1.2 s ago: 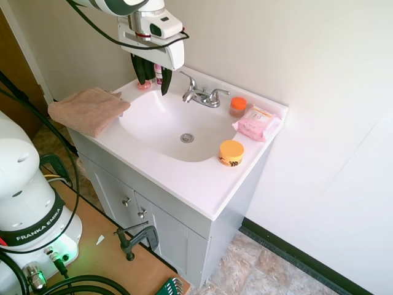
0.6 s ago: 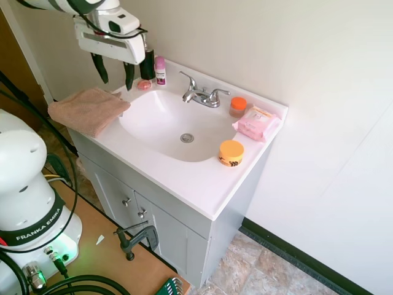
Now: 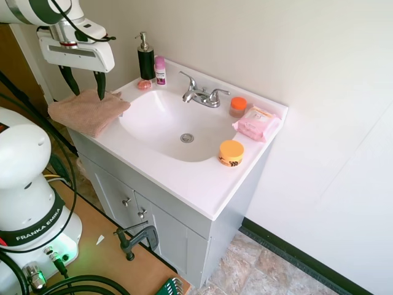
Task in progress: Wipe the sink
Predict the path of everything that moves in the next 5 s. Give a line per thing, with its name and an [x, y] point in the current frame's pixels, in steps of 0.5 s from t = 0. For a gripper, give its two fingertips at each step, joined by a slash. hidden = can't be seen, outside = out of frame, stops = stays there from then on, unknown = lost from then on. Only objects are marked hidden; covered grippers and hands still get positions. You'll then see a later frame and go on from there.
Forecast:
pinkish-brown towel: [89, 111] [89, 111] [89, 111] [90, 111] [90, 112] [89, 112] [96, 112] [119, 112] [142, 126] [158, 137] [176, 145]
gripper: [99, 96]/[77, 92] [92, 98]/[69, 96] [98, 97]/[77, 95] [105, 109]/[84, 107] [105, 110]/[85, 108] [100, 110]/[88, 109] [103, 108]/[99, 108] [123, 107]/[119, 107] [144, 129]/[141, 128] [161, 140]/[158, 140] [181, 147]/[178, 147]

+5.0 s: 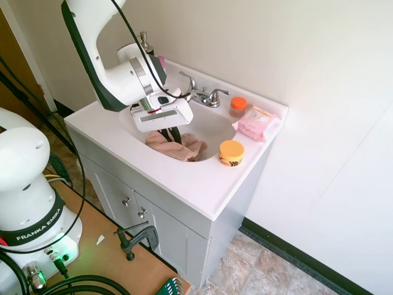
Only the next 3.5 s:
pinkish-brown towel: [176, 145] [189, 144] [188, 140] [170, 133] [159, 129] [148, 125] [134, 115] [105, 111]
gripper: [181, 147]/[178, 147] [193, 144]/[190, 145] [191, 138]/[189, 139] [172, 131]/[170, 132] [161, 127]/[159, 127] [146, 125]/[144, 124] [131, 115]/[129, 114] [103, 106]/[100, 105]

